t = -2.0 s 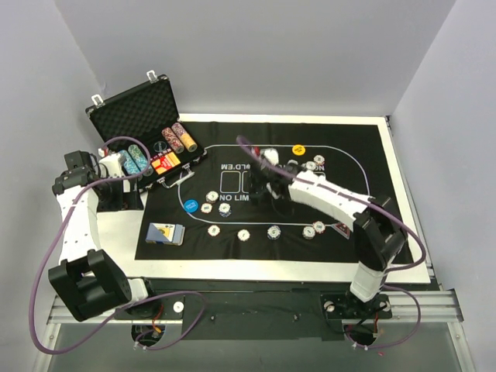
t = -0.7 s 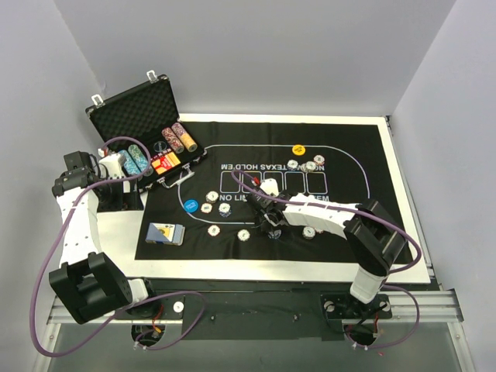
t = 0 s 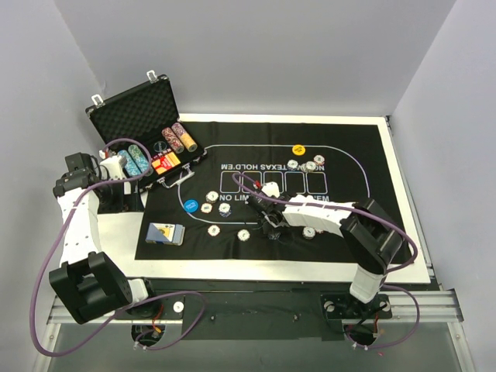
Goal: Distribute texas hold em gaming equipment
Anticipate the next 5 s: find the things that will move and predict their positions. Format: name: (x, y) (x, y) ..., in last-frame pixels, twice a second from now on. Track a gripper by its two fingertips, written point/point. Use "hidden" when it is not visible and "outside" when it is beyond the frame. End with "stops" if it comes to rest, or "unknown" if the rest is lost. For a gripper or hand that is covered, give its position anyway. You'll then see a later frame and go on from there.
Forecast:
blue and white poker chip stack: (274, 231) (275, 228) (299, 217) (313, 213) stops
blue and yellow playing card box: (164, 234) (164, 234) (164, 234) (164, 234) (164, 234) (164, 234) (164, 234) (164, 234) (164, 234) (167, 231) (171, 221)
left gripper: (144, 211)/(141, 198) (144, 211)/(141, 198) (144, 211)/(141, 198) (143, 218)/(143, 204) (141, 231)/(146, 216) (145, 246)/(152, 225) (153, 253)/(158, 224) (157, 249)/(159, 222) (158, 247)/(160, 222) (161, 243)/(163, 220) (165, 232)/(166, 211)
right gripper: (268, 233)/(279, 230) (269, 229)/(280, 226) (294, 218)/(305, 216) (307, 215)/(318, 212) (307, 210)/(319, 207) (300, 198)/(312, 198) (291, 191)/(300, 193) (286, 192)/(295, 194) (282, 192)/(291, 193) (277, 190)/(286, 193) (261, 189)/(270, 193)

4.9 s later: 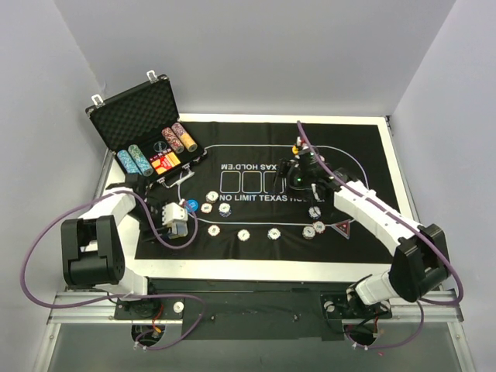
blue and yellow playing card box: (171, 228) (175, 193) (181, 188) (183, 188) (184, 188) (188, 185) (184, 181) (184, 185) (183, 189) (182, 194) (183, 196)
left gripper: (164, 239)/(166, 218) (170, 205)/(167, 185) (176, 201)/(171, 181) (177, 201)/(173, 181) (177, 201)/(173, 181) (180, 197)/(175, 178) (177, 193)/(171, 174) (175, 197)/(171, 177) (175, 200)/(171, 180) (174, 206)/(171, 185) (175, 207)/(173, 187)
right gripper: (272, 188)/(281, 192) (214, 193)/(225, 197) (195, 172)/(206, 191) (193, 173)/(204, 191) (194, 176)/(203, 191) (198, 179)/(203, 188) (194, 176)/(198, 183) (193, 180)/(196, 186) (201, 180)/(205, 187) (218, 181)/(225, 189) (207, 192)/(211, 196)

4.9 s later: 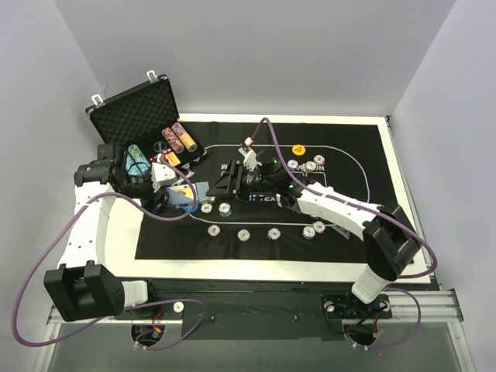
blue and yellow playing card box: (182, 195) (184, 198) (189, 210) (191, 219) (186, 217) (186, 213) (187, 203) (189, 196) (191, 197) (189, 233) (189, 236)
blue-backed playing card: hidden hidden hidden (223, 224) (249, 230) stops
bunch of playing cards: (197, 193) (202, 196) (234, 206) (260, 214) stops
left gripper: (174, 206)/(172, 186) (175, 208)/(174, 188) (180, 220)/(181, 200) (182, 228)/(185, 209) (177, 227)/(177, 207) (177, 223)/(176, 203) (177, 214)/(175, 194) (178, 209)/(176, 188) (180, 209)/(177, 188) (181, 232)/(172, 217) (176, 213)/(177, 200)
right gripper: (207, 191)/(212, 195) (207, 195)/(210, 198) (216, 195)/(222, 200) (228, 195)/(236, 201) (243, 196)/(253, 205) (246, 200)/(256, 209) (247, 206)/(262, 212) (233, 199)/(246, 204) (215, 198)/(226, 202) (258, 201)/(272, 205) (268, 205)/(283, 210)

